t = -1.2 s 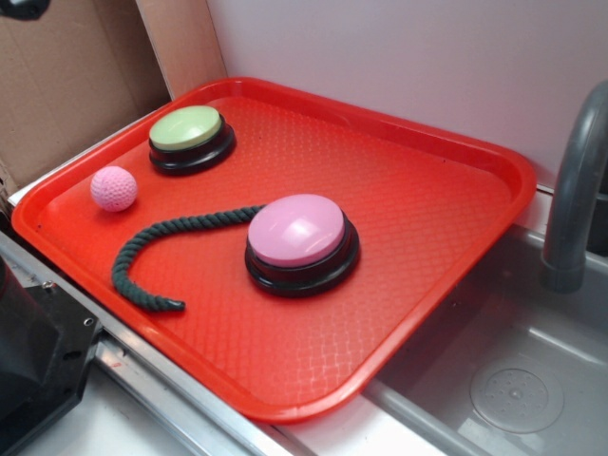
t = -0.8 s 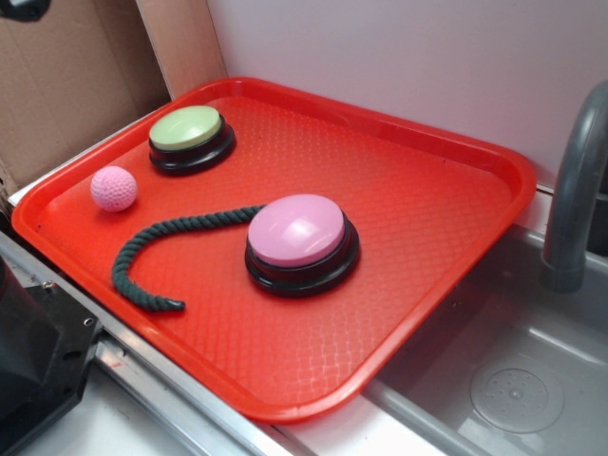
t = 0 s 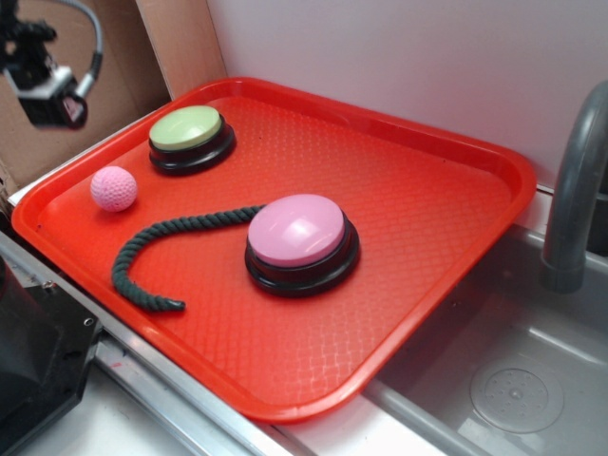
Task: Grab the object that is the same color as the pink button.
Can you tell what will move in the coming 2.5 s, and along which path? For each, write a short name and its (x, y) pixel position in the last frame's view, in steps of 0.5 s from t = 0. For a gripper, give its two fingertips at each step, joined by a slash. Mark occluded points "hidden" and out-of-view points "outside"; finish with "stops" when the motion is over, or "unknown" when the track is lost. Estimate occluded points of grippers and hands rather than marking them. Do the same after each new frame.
pink golf ball: (113, 189) (113, 189) (113, 189) (113, 181) (112, 141) (111, 100)
robot's right gripper: outside/(64, 121) (43, 184)/(110, 182) (88, 206)/(149, 204) (90, 208)/(149, 208) (98, 203)/(136, 203) (86, 137)/(122, 134)

